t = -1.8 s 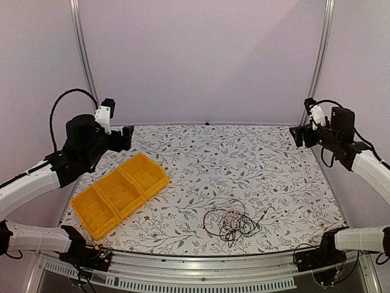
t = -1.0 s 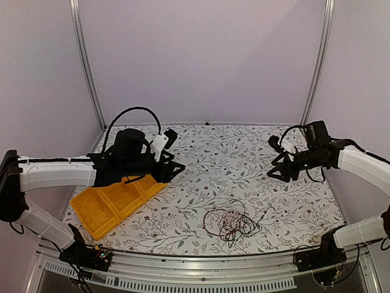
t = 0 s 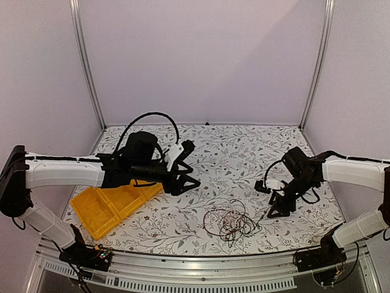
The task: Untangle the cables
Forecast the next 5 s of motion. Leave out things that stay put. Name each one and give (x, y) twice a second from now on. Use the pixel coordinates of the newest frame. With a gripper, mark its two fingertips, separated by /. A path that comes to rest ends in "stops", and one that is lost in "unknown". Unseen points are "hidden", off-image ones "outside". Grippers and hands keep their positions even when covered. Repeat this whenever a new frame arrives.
black cable: (243, 223) (243, 221) (243, 212) (245, 186) (261, 134) (269, 124) (258, 167) (258, 182) (251, 192) (239, 187) (237, 184)
black cable: (233, 222) (233, 222) (232, 221) (231, 219) (230, 217) (226, 218) stops
robot's left gripper: (193, 171)/(200, 185) (195, 175)/(202, 189) (228, 170)/(241, 191) (250, 187)/(254, 191) (246, 195)/(248, 196) (240, 197)/(242, 199) (238, 182)/(238, 183) (250, 178)/(250, 178) (243, 178)/(243, 178) (226, 157)/(226, 157) (224, 154)/(224, 154)
robot's right gripper: (269, 216)/(270, 204) (267, 206)/(267, 205) (258, 166)/(258, 166) (264, 113)/(264, 113) (312, 15)/(312, 15) (311, 28)/(311, 28) (295, 132)/(302, 128) (274, 160)/(279, 145) (260, 177)/(261, 164) (241, 184)/(242, 173) (226, 190)/(228, 180)

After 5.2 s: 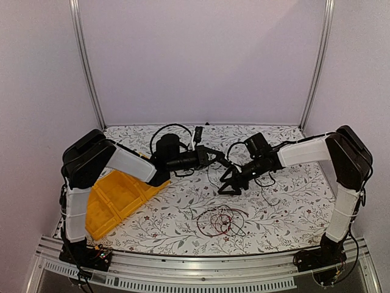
black cable: (237, 183) (233, 174) (229, 165) (221, 126) (223, 142) (227, 157) (226, 162) (225, 169) (223, 171) (210, 166) (173, 149)
robot's left gripper: (222, 154)/(222, 154) (217, 150)/(217, 150) (204, 156)/(205, 154) (187, 154)/(191, 152) (180, 134)/(188, 142) (198, 134)/(205, 148) (211, 145)/(214, 153) (202, 139)/(206, 155) (211, 148)/(213, 156) (211, 146)/(211, 146) (168, 115)/(168, 116)
robot's right gripper: (219, 192)/(221, 181) (214, 194)/(216, 186) (217, 171)/(217, 171) (229, 110)/(229, 110) (225, 130)/(225, 130) (223, 146)/(223, 146) (221, 149)/(221, 149) (222, 151)/(221, 151) (220, 154)/(220, 153) (225, 156)/(222, 145) (267, 153)/(268, 143)

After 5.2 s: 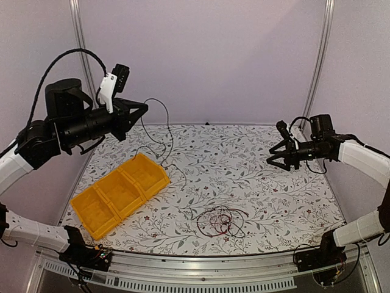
black cable: (160, 143) (123, 131) (125, 139) (136, 147) (146, 154) (144, 163) (144, 171) (143, 173) stops
robot's left gripper: (146, 107)/(146, 107) (112, 101)/(113, 101) (117, 120)/(117, 120) (126, 122)/(126, 122) (141, 130)/(141, 130) (137, 145)/(137, 145) (133, 161)/(133, 161) (142, 167)/(144, 167) (127, 151)/(137, 152) (161, 117)/(174, 124) (169, 179)/(182, 185)
robot's right gripper: (267, 161)/(270, 151) (269, 159)/(272, 148) (269, 160)/(273, 149) (269, 160)/(273, 149) (270, 160)/(273, 149) (269, 162)/(273, 151) (269, 165)/(273, 154) (269, 166)/(272, 154) (268, 168)/(271, 157) (250, 177)/(252, 166) (227, 193)/(226, 181)

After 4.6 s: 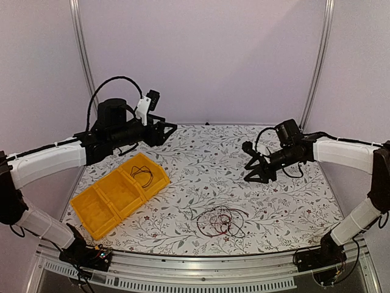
black cable: (224, 220) (224, 220) (224, 220) (224, 220) (224, 220) (224, 220) (225, 218) (225, 213) (225, 208) (222, 201) (217, 192)
robot's left gripper: (165, 121)/(177, 128) (160, 180)/(173, 184) (122, 156)/(144, 155) (134, 150)/(147, 152) (139, 154)/(150, 158) (139, 159)/(151, 162) (148, 168)/(159, 174) (173, 181)/(182, 196) (194, 179)/(202, 192) (199, 169)/(199, 169) (180, 151)/(181, 151)
robot's right gripper: (245, 179)/(246, 169) (221, 193)/(219, 180) (203, 212)/(200, 201) (202, 219)/(199, 210) (198, 215)/(194, 205) (200, 220)/(196, 211) (196, 208)/(196, 208) (204, 183)/(204, 183) (207, 183)/(207, 182) (216, 192)/(214, 185) (219, 212)/(217, 205)

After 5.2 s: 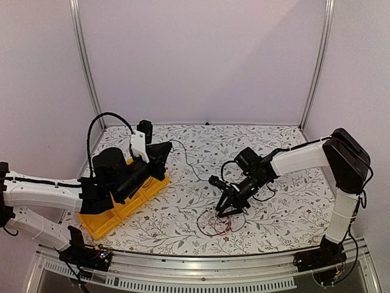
black cable: (212, 188) (187, 153) (173, 120) (169, 102) (165, 83) (123, 93) (141, 104) (149, 104) (139, 98) (130, 98) (120, 119)
red cable: (218, 223) (215, 219) (218, 213) (227, 201) (236, 190) (247, 181) (250, 178) stops
robot's left gripper: (170, 144)/(171, 144) (132, 85)/(133, 85) (118, 23)/(118, 23) outside outside outside (125, 26)/(126, 27) (109, 40)/(109, 40) (104, 34)/(105, 34) (91, 22)/(91, 22) (91, 34)/(91, 34)
robot's right gripper: (219, 215)/(217, 209) (219, 214)/(219, 210) (219, 211)/(220, 206) (222, 204)/(224, 199) (236, 187)/(240, 182) (255, 174)/(261, 170) (261, 153)/(268, 146) (263, 152)/(271, 145) stops

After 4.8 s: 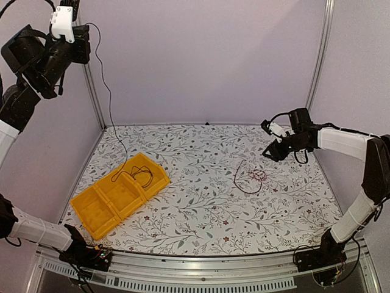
black cable: (113, 116) (130, 124) (139, 142) (139, 163) (144, 174) (147, 181) (148, 184) (148, 184) (148, 184) (148, 185) (149, 182)
robot's left gripper: (88, 28)/(88, 28) (100, 35)/(101, 36) (113, 85)/(113, 85) (101, 106)/(102, 106) (118, 139)/(118, 139) (137, 156)/(137, 157) (139, 167)/(146, 170) (125, 153)/(139, 155) (135, 190)/(148, 191) (138, 196)/(145, 197) (142, 189)/(142, 189)
robot's right gripper: (264, 154)/(271, 147) (263, 155)/(271, 148) (263, 155)/(271, 148) (263, 158)/(270, 151) (263, 159)/(269, 152) (262, 161)/(269, 153) (262, 163)/(269, 156) (262, 164)/(269, 157) stops

